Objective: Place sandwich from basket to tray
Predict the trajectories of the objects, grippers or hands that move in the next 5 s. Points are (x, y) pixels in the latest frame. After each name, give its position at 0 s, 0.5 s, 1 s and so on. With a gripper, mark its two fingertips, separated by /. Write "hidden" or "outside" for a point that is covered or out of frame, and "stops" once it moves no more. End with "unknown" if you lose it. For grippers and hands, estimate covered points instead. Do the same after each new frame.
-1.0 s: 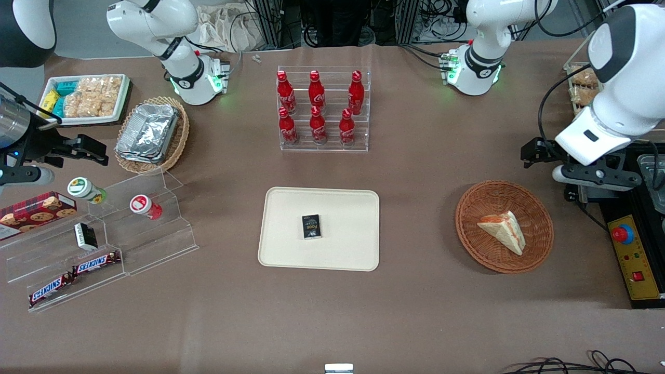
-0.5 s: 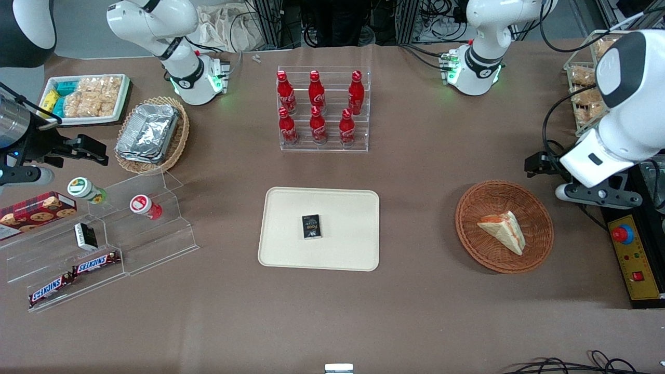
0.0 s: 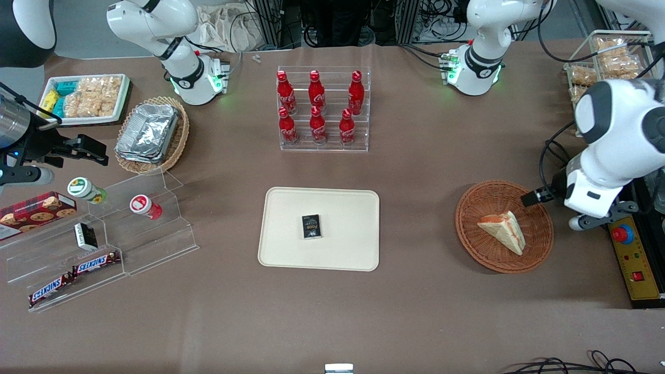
triangular sandwich: (504, 231) (504, 231) (504, 231) (504, 231) (504, 231) (506, 232) (449, 217) hidden hidden hidden hidden
gripper: (527, 210)/(558, 198) (511, 231)/(529, 209) (509, 237)/(524, 215) (509, 241)/(522, 218) (504, 241)/(512, 225) (507, 238)/(513, 230) (448, 216)/(456, 214) (379, 214)/(385, 214) (366, 231)/(372, 230) (357, 233)/(374, 232) (372, 240)/(404, 235)

